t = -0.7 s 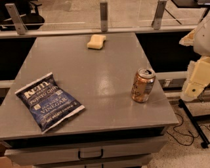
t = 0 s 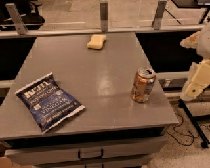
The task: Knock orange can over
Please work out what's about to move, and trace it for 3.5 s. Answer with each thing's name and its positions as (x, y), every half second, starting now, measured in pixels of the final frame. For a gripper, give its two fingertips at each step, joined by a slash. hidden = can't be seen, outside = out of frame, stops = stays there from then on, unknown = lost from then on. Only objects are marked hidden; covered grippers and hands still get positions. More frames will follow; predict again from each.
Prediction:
orange soda can: (143, 85) (143, 85) (143, 85) (138, 84) (120, 79) (99, 77) (90, 76) (94, 71)
robot gripper: (180, 44)/(183, 98) (169, 53)/(172, 100) (158, 62)/(161, 102) (136, 58)/(140, 96) (113, 50)/(116, 86) (108, 43)/(110, 79) (119, 37)/(118, 73) (154, 20)/(146, 64)

